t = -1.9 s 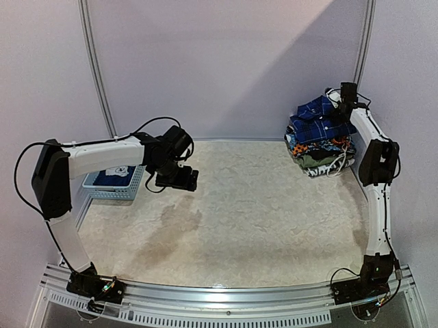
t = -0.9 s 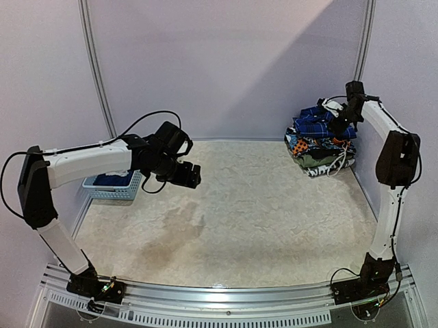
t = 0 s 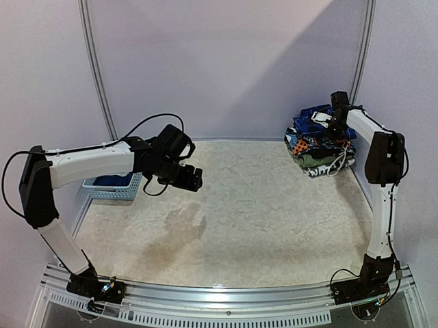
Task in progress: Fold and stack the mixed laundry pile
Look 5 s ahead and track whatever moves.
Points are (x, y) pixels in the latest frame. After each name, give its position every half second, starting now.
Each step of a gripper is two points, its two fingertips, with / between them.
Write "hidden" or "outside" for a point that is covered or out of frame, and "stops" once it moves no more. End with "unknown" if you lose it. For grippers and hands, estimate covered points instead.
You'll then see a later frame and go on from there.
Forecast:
robot's left gripper: (179, 180)/(202, 185) (181, 181)/(203, 186) (181, 184)/(204, 190) (182, 186)/(204, 191) (182, 185)/(204, 191) (180, 185)/(203, 191) (138, 155)/(164, 161) (109, 153)/(125, 151) (128, 166)/(137, 163) (126, 164)/(137, 160) (126, 163)/(134, 160)
robot's right gripper: (328, 134)/(330, 129) (334, 131)/(336, 128) (335, 134)/(340, 123) (331, 133)/(334, 128) (334, 133)/(335, 132) (336, 140)/(339, 133) (334, 127)/(351, 111) (315, 147)/(329, 141) (313, 153)/(325, 147) (313, 156)/(324, 150) (312, 159)/(323, 154)

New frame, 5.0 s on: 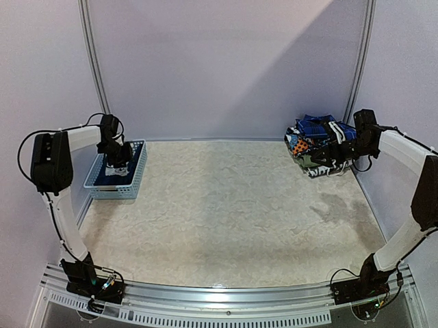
navy Mickey Mouse T-shirt: (117, 169) (118, 163) (122, 140) (177, 135) (228, 176) (238, 190) (238, 192) (242, 192) (254, 197) (268, 210) (270, 212)
robot's left gripper: (127, 165)/(135, 161) (134, 165)/(135, 164) (122, 103)/(122, 103) (188, 44)/(188, 44) (249, 108)/(252, 106) (192, 139)/(209, 143) (139, 160)/(159, 162) (134, 160)/(154, 160) (143, 163)/(162, 165) (149, 170)/(168, 173) (130, 174)/(153, 177)
robot's right gripper: (312, 159)/(322, 154) (312, 160)/(322, 155) (312, 161)/(322, 155) (312, 161)/(321, 156) (312, 162)/(319, 154) (292, 180)/(295, 162) (245, 209)/(246, 191) (253, 200)/(253, 199) (318, 190)/(319, 187) (296, 214)/(296, 201) (233, 245)/(232, 234)

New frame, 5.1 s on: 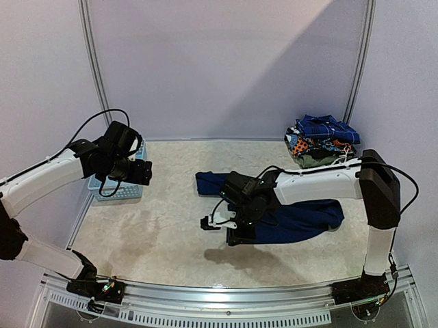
navy Mickey Mouse T-shirt: (270, 212) (270, 212) (274, 200) (278, 189) (285, 184) (293, 180) (296, 178) (293, 178) (285, 171) (271, 196) (261, 203)
robot's left gripper: (128, 173)/(151, 176) (124, 169)/(147, 172) (135, 170)/(156, 175) (181, 165)/(192, 174) (210, 181)/(218, 194) (217, 186)/(224, 199) (223, 195)/(227, 202) (211, 173)/(211, 173) (174, 170)/(174, 171) (169, 172)/(175, 174) (185, 199)/(191, 207)
robot's right gripper: (230, 245)/(230, 235) (228, 247)/(228, 240) (234, 229)/(234, 229) (288, 133)/(288, 133) (346, 82)/(346, 82) (337, 107)/(337, 106) (336, 109)/(336, 109) (343, 107)/(343, 107) (356, 94)/(357, 94) (331, 121)/(331, 120) (323, 133)/(324, 133)

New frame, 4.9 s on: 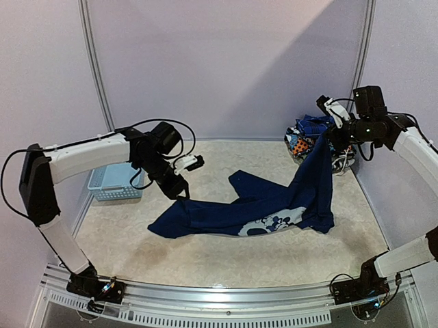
navy Mickey Mouse T-shirt: (261, 203) (260, 204) (260, 204) (260, 204) (260, 204) (260, 204) (260, 204) (260, 204) (260, 204) (255, 186) (232, 145)
robot's left gripper: (183, 192)/(189, 200) (198, 220)/(202, 229) (204, 217)/(206, 221) (192, 202)/(199, 210) (189, 200)/(199, 204) (191, 206)/(198, 208) (189, 208)/(196, 211) (192, 211)/(197, 213) (195, 212)/(196, 213) (180, 149)/(180, 149) (142, 82)/(142, 82)
robot's right gripper: (324, 134)/(324, 133) (321, 137)/(321, 136) (322, 137)/(322, 136) (324, 136)/(325, 136) (325, 135)/(325, 135) (325, 135)/(325, 135) (325, 135)/(325, 135) (325, 135)/(325, 135) (325, 136)/(325, 135) (333, 107)/(334, 107) (338, 56)/(338, 56)

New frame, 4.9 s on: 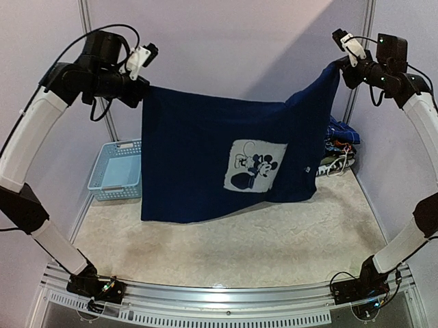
navy Mickey Mouse T-shirt: (233, 150) (229, 111) (238, 122) (260, 186) (249, 224) (239, 226) (239, 219) (237, 216) (236, 217) (236, 220) (236, 223)
robot's left gripper: (148, 91)/(148, 91) (119, 48)/(119, 48) (74, 38)/(74, 38) (79, 39)/(79, 39) (159, 160)/(159, 160) (164, 165)/(164, 165) (154, 154)/(154, 154) (155, 158)/(155, 158) (156, 165)/(156, 165) (151, 166)/(151, 166) (149, 170)/(149, 170)
robot's right gripper: (336, 63)/(337, 62) (349, 26)/(350, 25) outside outside (312, 145)/(312, 144) (301, 131)/(301, 131) (295, 120)/(295, 120) (296, 132)/(296, 132) (302, 140)/(302, 140) (306, 151)/(306, 151) (307, 165)/(307, 165)

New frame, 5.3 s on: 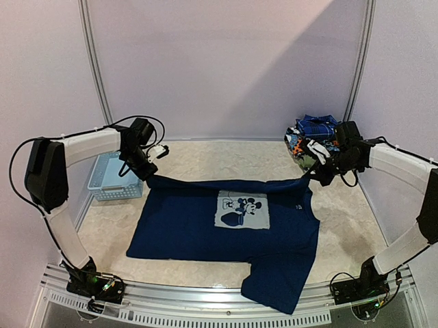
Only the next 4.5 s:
robot's left gripper: (149, 177)/(149, 177) (149, 187)/(149, 187) (149, 191)/(149, 191) (146, 189)/(146, 189) (142, 202)/(145, 206) (138, 182)/(144, 190) (152, 175)/(160, 180) (155, 176)/(164, 181) stops
robot's right gripper: (306, 176)/(306, 175) (306, 184)/(306, 184) (304, 195)/(304, 194) (303, 201)/(303, 201) (302, 220)/(303, 215) (293, 206)/(296, 196) (282, 199)/(287, 195) (281, 200)/(284, 198) (279, 201)/(279, 201) (266, 227)/(266, 225)

